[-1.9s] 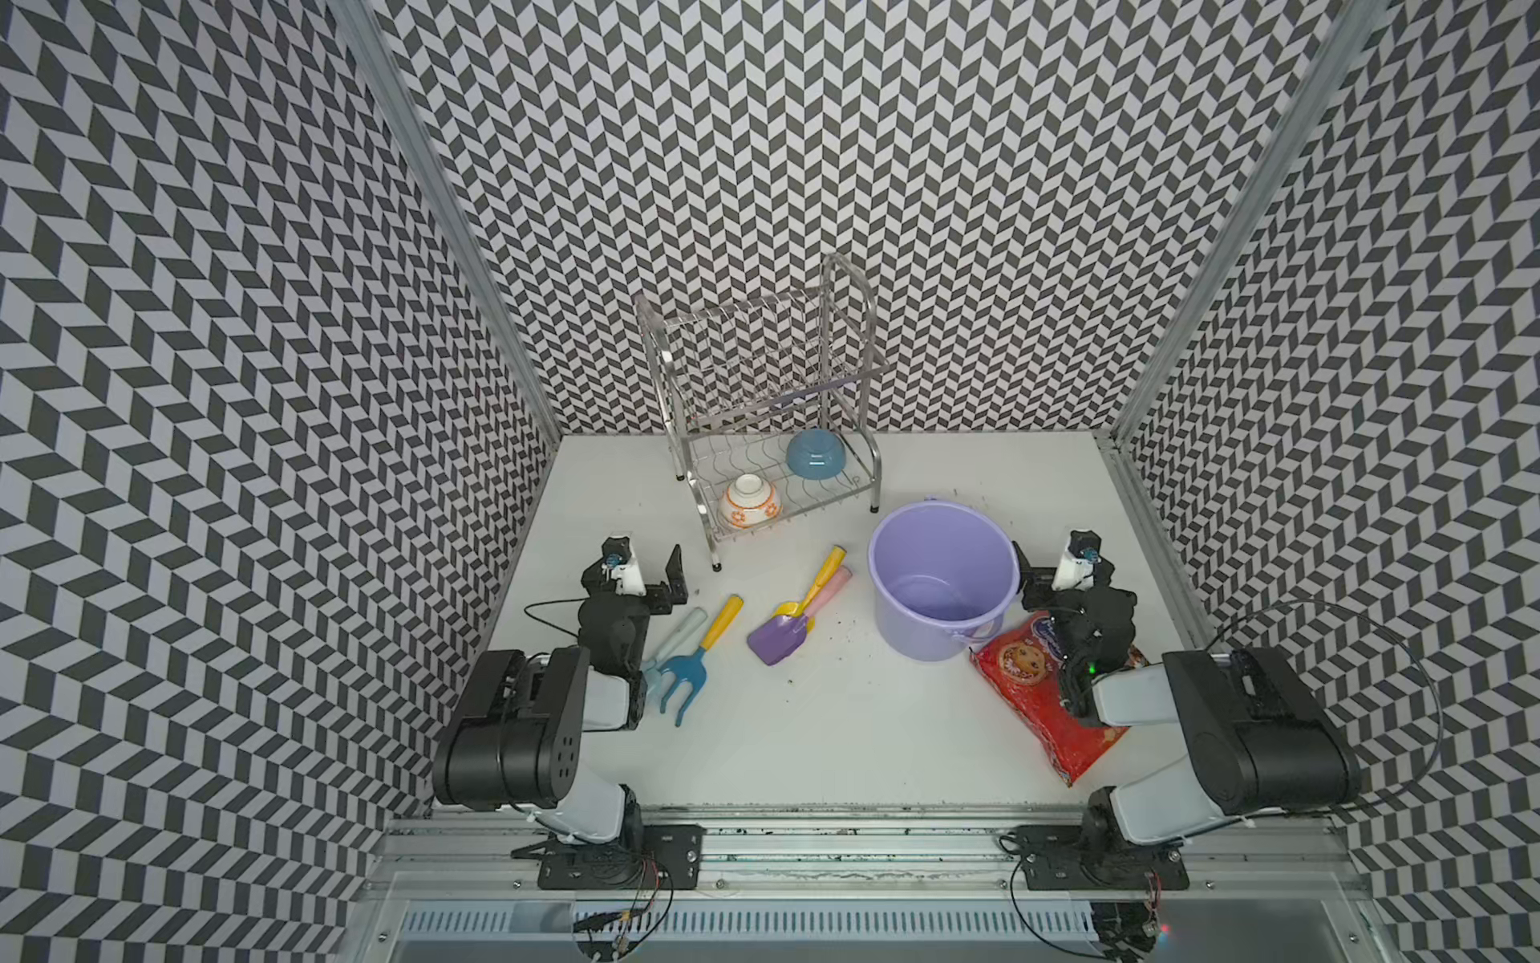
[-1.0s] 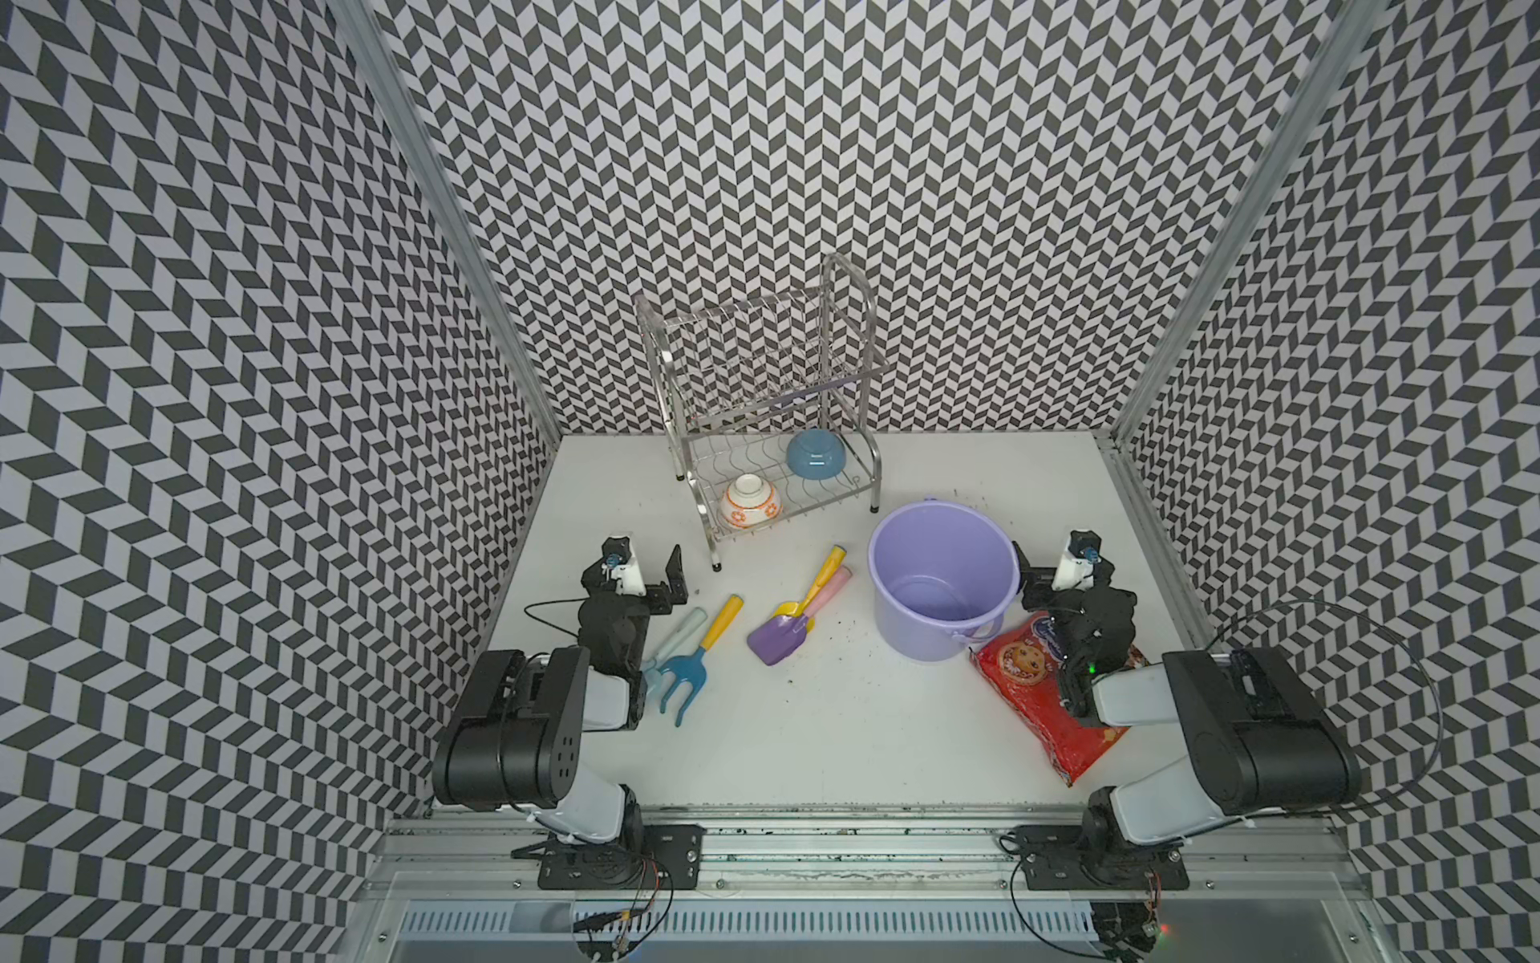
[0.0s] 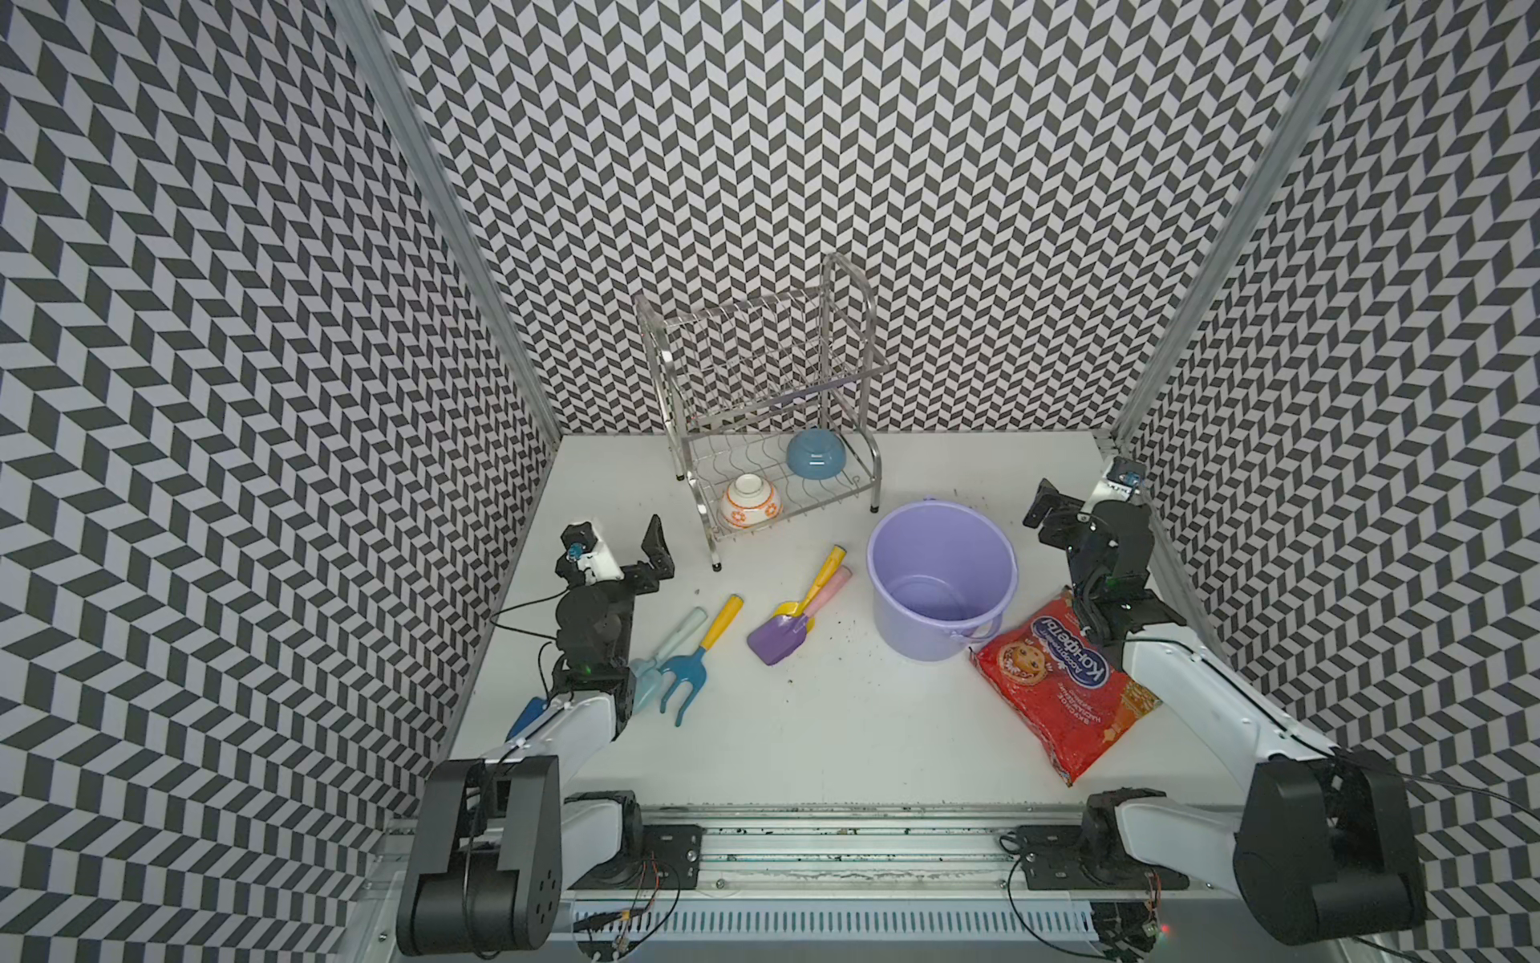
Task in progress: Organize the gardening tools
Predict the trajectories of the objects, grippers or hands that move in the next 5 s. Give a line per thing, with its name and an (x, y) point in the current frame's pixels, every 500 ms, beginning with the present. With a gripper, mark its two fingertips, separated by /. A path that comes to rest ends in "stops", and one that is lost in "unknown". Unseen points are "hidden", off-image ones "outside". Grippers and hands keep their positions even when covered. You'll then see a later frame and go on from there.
purple shovel with pink handle: (792, 624) (792, 624) (792, 624) (793, 623) (796, 622) (799, 621) (802, 621) (806, 621) hidden hidden (839, 440)
robot's left gripper: (595, 530)/(657, 520) (679, 538)/(738, 539) (767, 567)/(810, 578) (801, 601)/(825, 610) (813, 603)/(832, 612) (816, 602)/(832, 609) (821, 605)/(830, 610) (823, 611)/(827, 613) (812, 573)/(816, 574) (786, 467)/(790, 466) (863, 425)/(866, 423)
robot's right gripper: (1042, 482)/(1105, 501) (1022, 479)/(1088, 497) (1023, 484)/(1088, 502) (1026, 486)/(1092, 505) (1028, 487)/(1093, 506) (1028, 487)/(1093, 506) (1028, 487)/(1093, 506) (1028, 487)/(1093, 507) (1025, 486)/(1090, 505) (981, 507)/(1041, 511) (951, 536)/(1000, 523)

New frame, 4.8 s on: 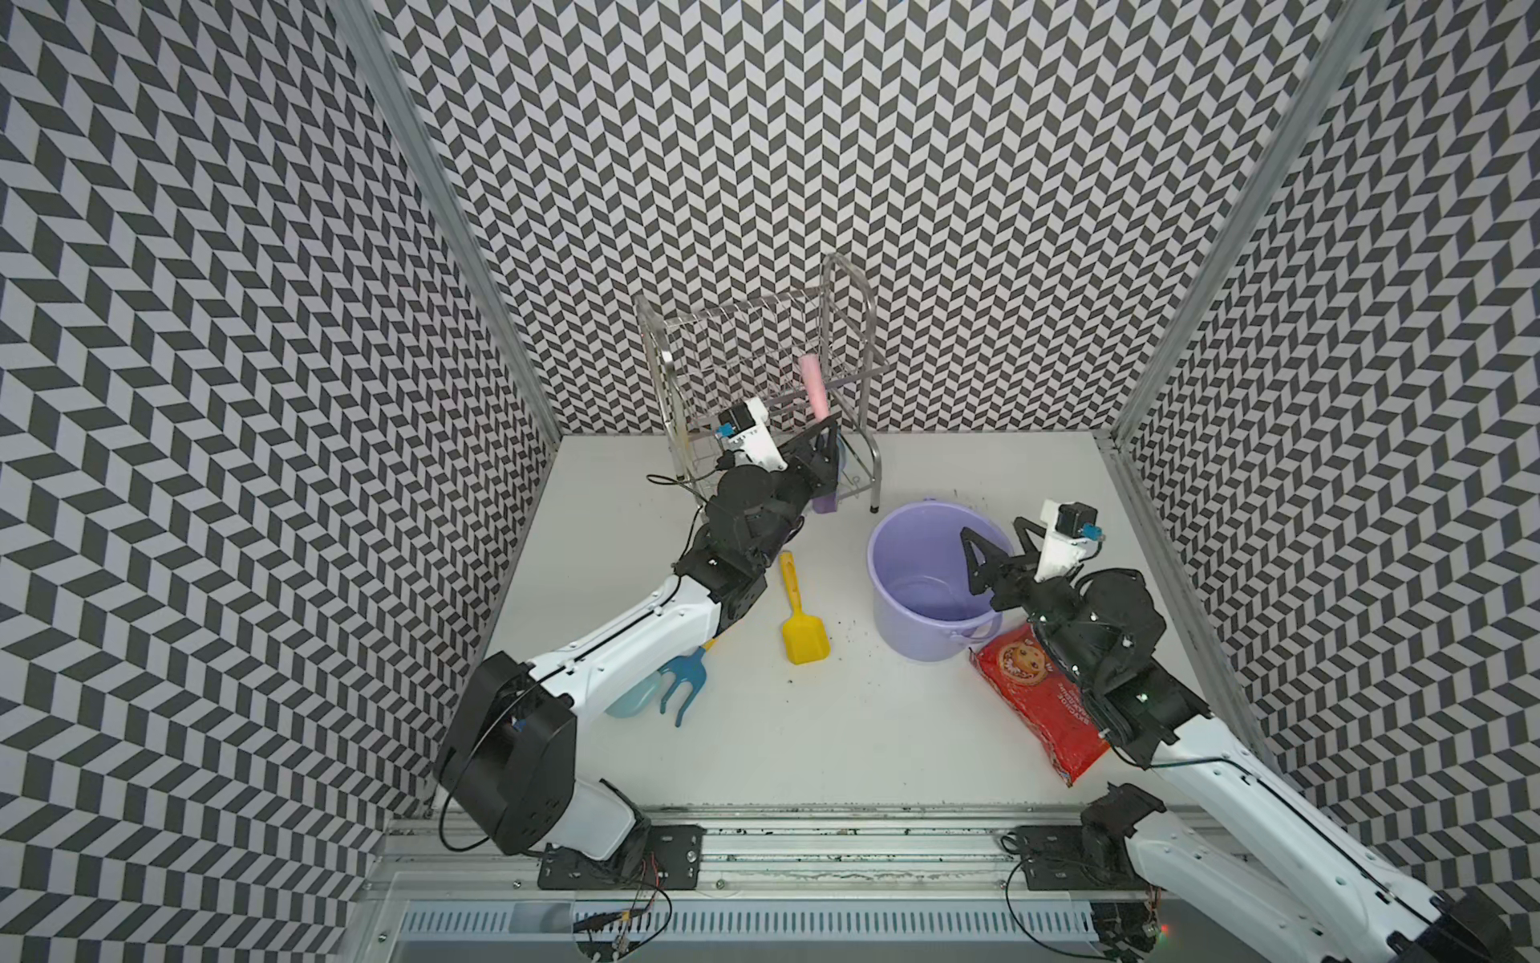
purple shovel with pink handle: (821, 441) (866, 439) (912, 438) (925, 441) (930, 444) (938, 451) (946, 457) (952, 461) (958, 466) (971, 470) (987, 473)
robot's left gripper: (827, 424)/(830, 423) (900, 414)/(902, 412) (929, 424)/(930, 422) (932, 426)/(933, 424) (936, 429)/(938, 427) (935, 431)/(938, 427) (934, 437)/(953, 421) (909, 435)/(936, 426) (886, 429)/(917, 422) (853, 415)/(888, 413) (824, 408)/(868, 413)
robot's right gripper: (963, 531)/(1012, 522) (924, 542)/(984, 519) (905, 536)/(970, 517) (914, 509)/(983, 498) (933, 498)/(967, 492) (963, 486)/(965, 486) (973, 491)/(975, 490) (981, 493)/(983, 493) (986, 497)/(987, 497) (995, 485)/(997, 486) (1017, 490)/(1019, 490)

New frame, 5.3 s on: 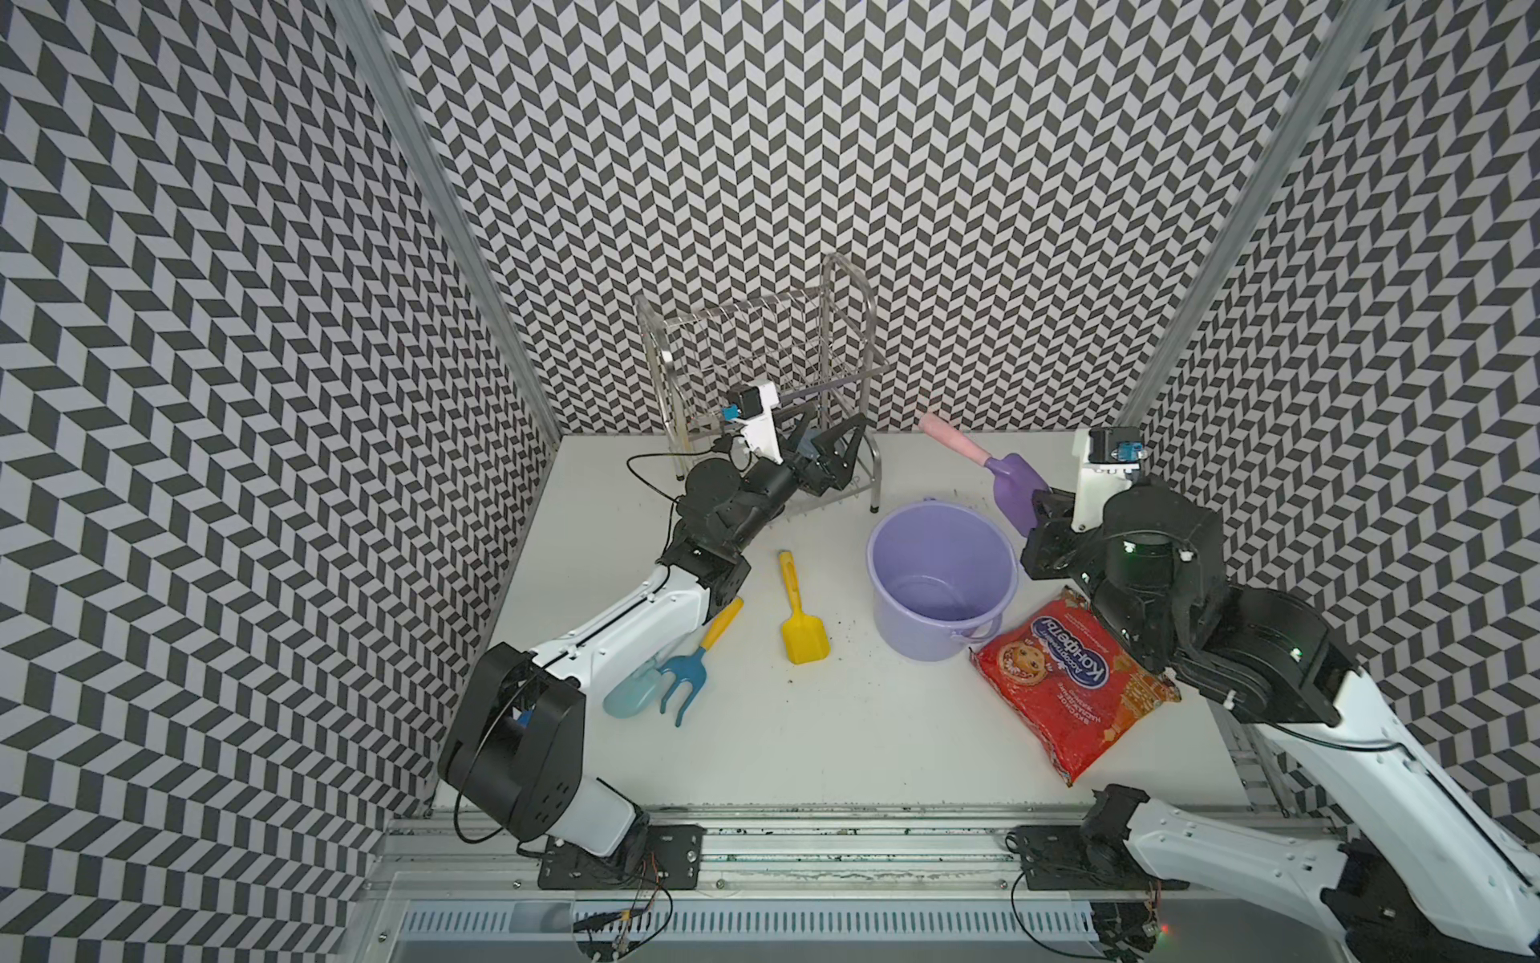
purple shovel with pink handle: (996, 474) (996, 544) (991, 568) (986, 578) (972, 587) (964, 601) (955, 608) (942, 607) stops
robot's left gripper: (815, 406)/(863, 418) (827, 409)/(875, 444) (881, 456)/(903, 513) (878, 466)/(902, 525) (866, 450)/(897, 509) (850, 446)/(887, 499) (814, 432)/(861, 476) (787, 433)/(840, 461) (759, 453)/(816, 462) (741, 511)/(800, 508) (758, 546)/(803, 542)
robot's right gripper: (1034, 495)/(1036, 495) (1038, 561)/(1039, 561) (1031, 574)/(1032, 574) (1009, 574)/(1011, 574) (990, 578)/(992, 577) (978, 583)/(979, 582) (968, 590)/(971, 589) (949, 588)/(973, 580) (941, 558)/(985, 548) (945, 535)/(1002, 526) (948, 532)/(1013, 525)

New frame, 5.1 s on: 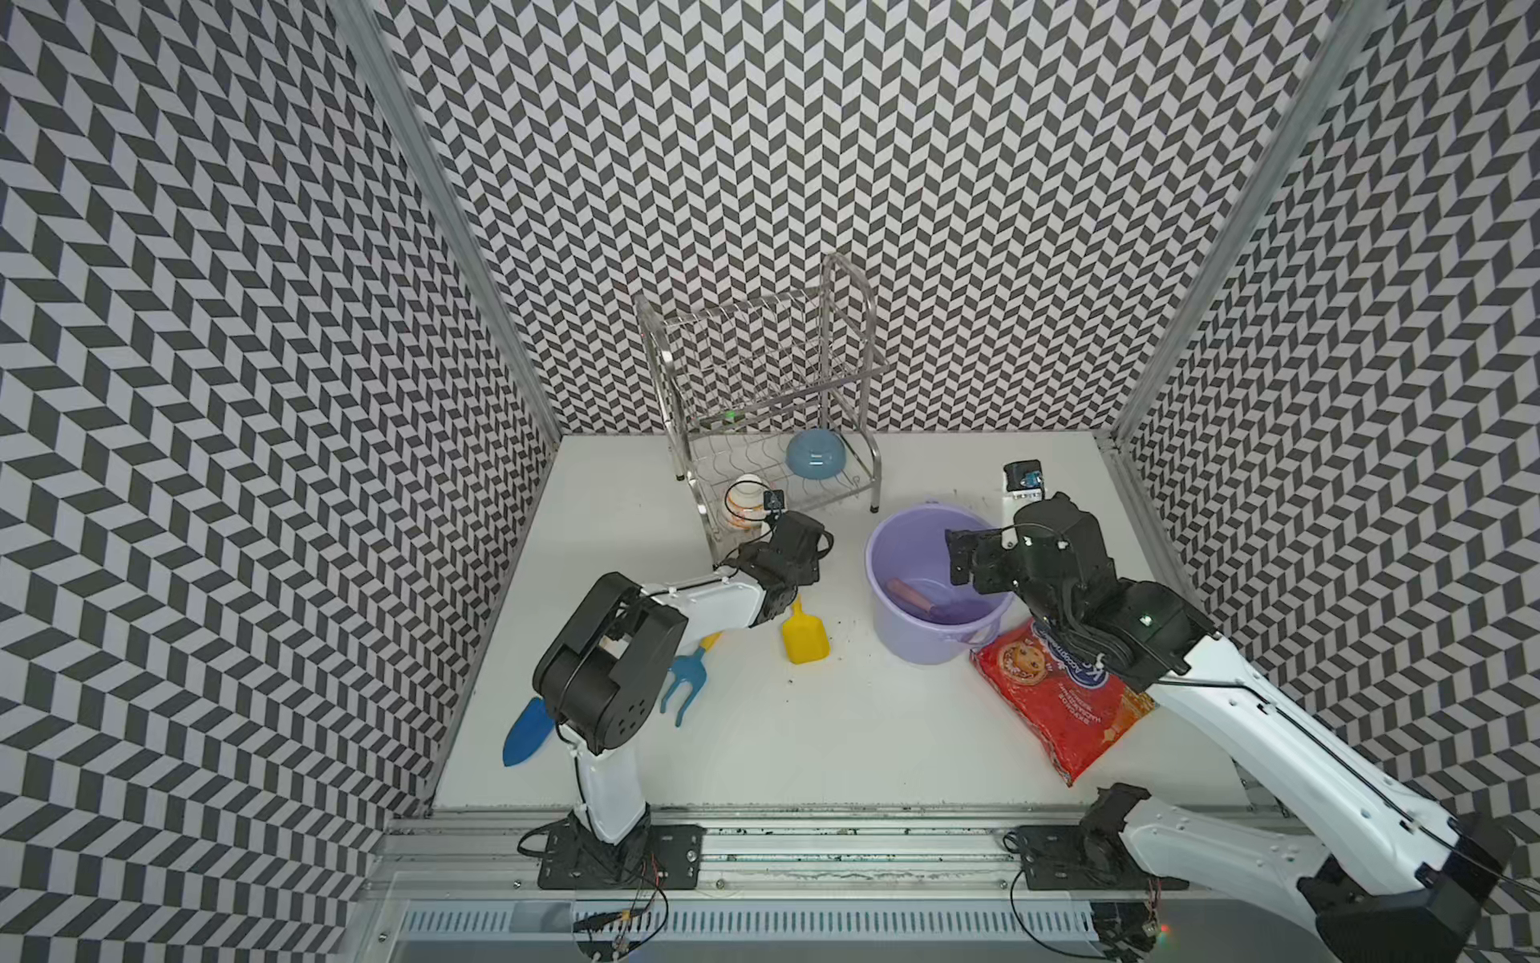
yellow plastic shovel: (801, 616) (801, 616) (800, 609) (794, 575) (787, 541) (799, 515) (823, 494) (835, 486) (854, 486) (869, 479) (883, 472)
robot's left gripper: (759, 551)/(802, 548) (763, 571)/(799, 567) (780, 570)/(787, 569) (772, 538)/(780, 536) (751, 487)/(759, 484) (776, 436)/(783, 431) (792, 428)/(798, 423) (801, 417)/(805, 412) (831, 424)/(834, 419) (842, 420)/(844, 415) (850, 431)/(862, 404)
robot's right gripper: (949, 532)/(1018, 524) (952, 525)/(1023, 518) (952, 525)/(1023, 519) (946, 528)/(1015, 520) (941, 534)/(1004, 526) (924, 530)/(979, 515) (914, 529)/(953, 509) (894, 533)/(924, 513) (871, 550)/(901, 532) (888, 529)/(899, 525) (911, 512)/(912, 512)

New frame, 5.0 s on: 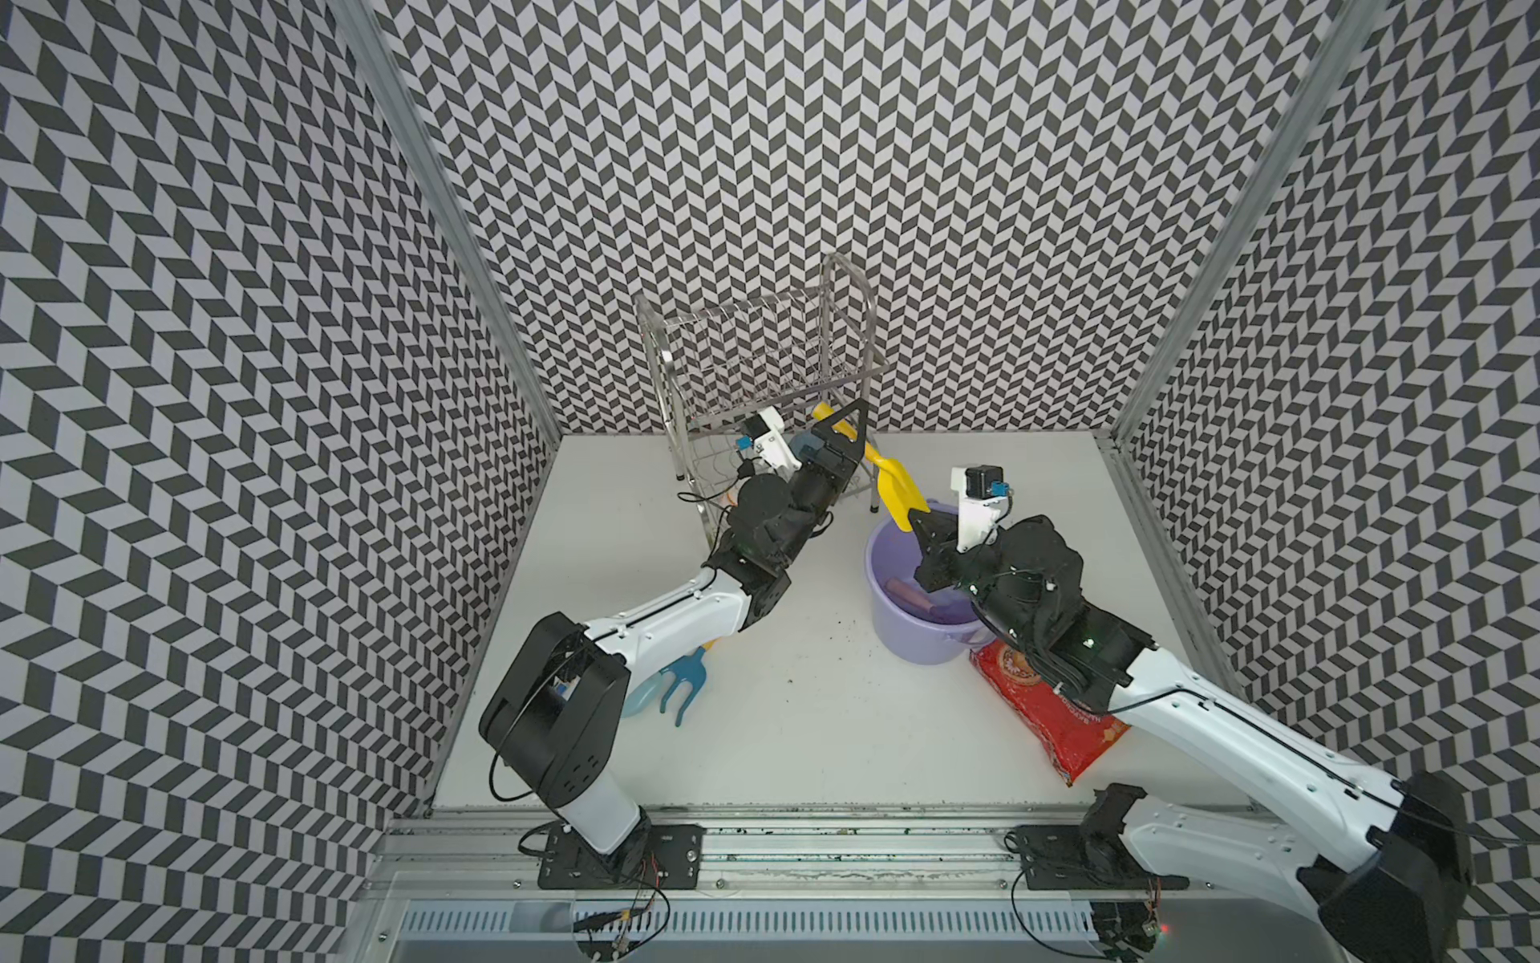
yellow plastic shovel: (883, 472) (913, 500) (943, 529) (967, 552) (966, 555) (965, 557) (957, 574) (946, 595) stops
robot's left gripper: (850, 431)/(862, 404) (801, 446)/(829, 420) (747, 470)/(801, 451) (730, 473)/(790, 457) (724, 477)/(785, 462) (700, 484)/(762, 467) (700, 537)/(759, 517) (694, 561)/(753, 542) (696, 606)/(742, 595) (692, 635)/(736, 625) (698, 638)/(739, 632)
robot's right gripper: (911, 512)/(912, 512) (954, 504)/(955, 504) (1000, 556)/(1001, 555) (1002, 583)/(1004, 582) (1020, 592)/(1022, 592) (1001, 586)/(1002, 585) (980, 580)/(982, 580) (966, 577)/(980, 573) (955, 542)/(998, 534) (976, 511)/(1024, 508) (974, 502)/(1022, 501)

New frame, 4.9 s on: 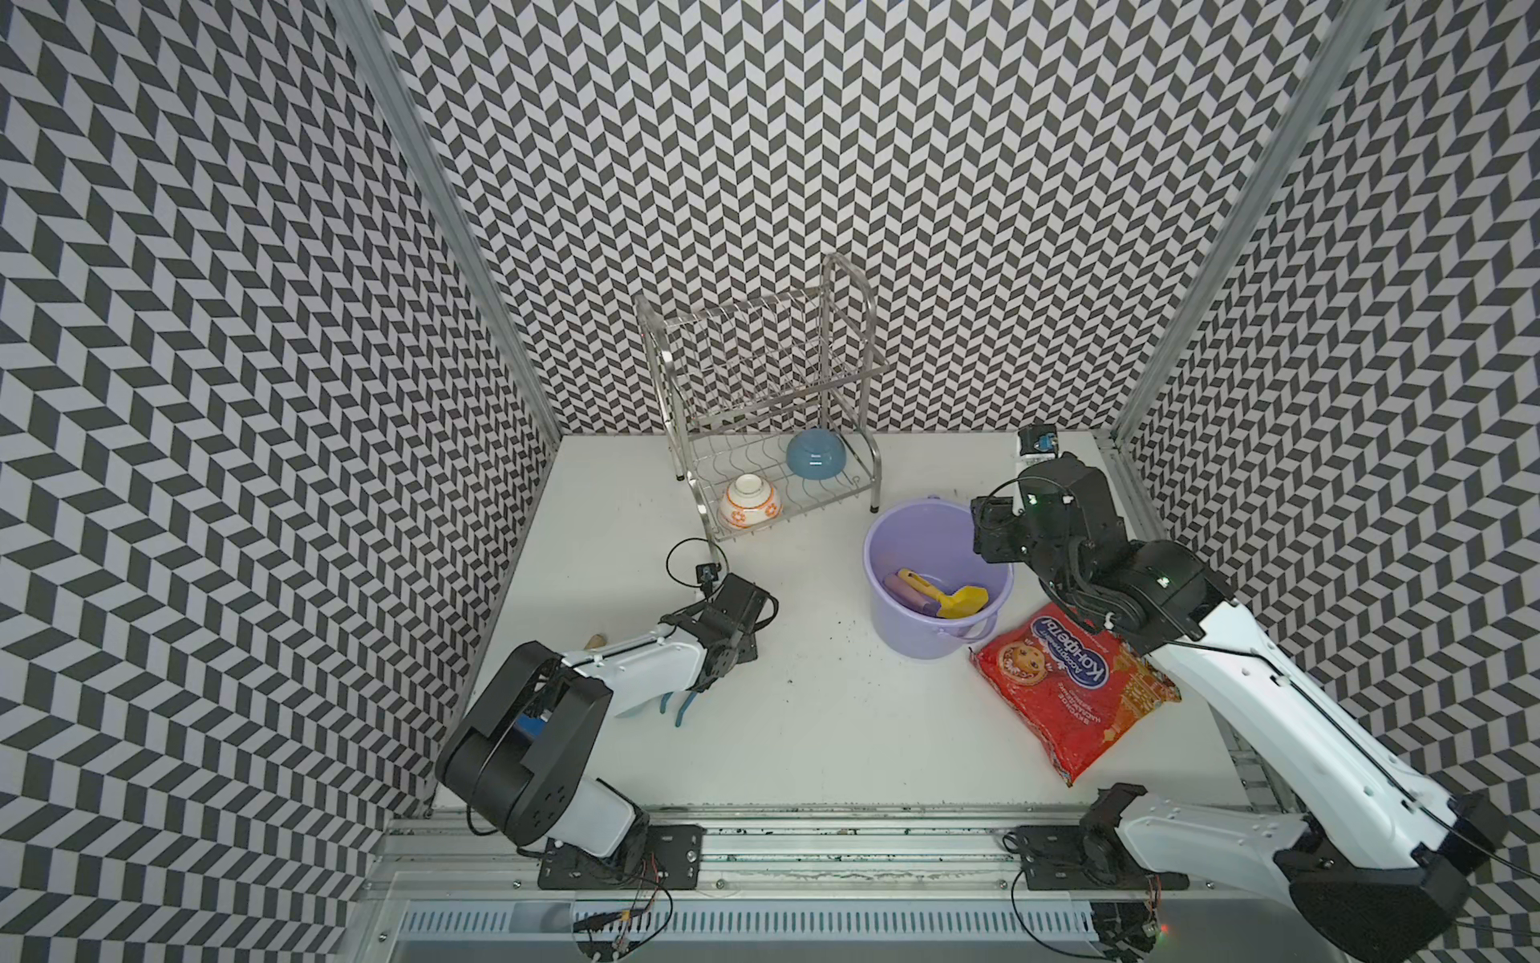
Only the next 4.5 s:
blue hand rake with yellow handle: (698, 657) (724, 645) (727, 612) (717, 563) (738, 496) (806, 441) (866, 436) (902, 443) (917, 440) (932, 437)
light blue trowel: (654, 672) (694, 684) (708, 678) stops
robot's left gripper: (695, 641)/(738, 634) (718, 627)/(733, 625) (716, 588)/(723, 586) (694, 547)/(699, 543) (727, 476)/(729, 474) (796, 415)/(798, 418) (864, 410)/(866, 416) (900, 418)/(903, 425) (927, 423)/(930, 431) (918, 410)/(932, 445)
robot's right gripper: (975, 503)/(1022, 501) (972, 504)/(1019, 503) (968, 508)/(1013, 506) (952, 518)/(995, 514) (916, 525)/(952, 518) (925, 526)/(942, 530) (934, 524)/(925, 528) (945, 519)/(921, 525) (964, 510)/(941, 511) (968, 501)/(966, 501)

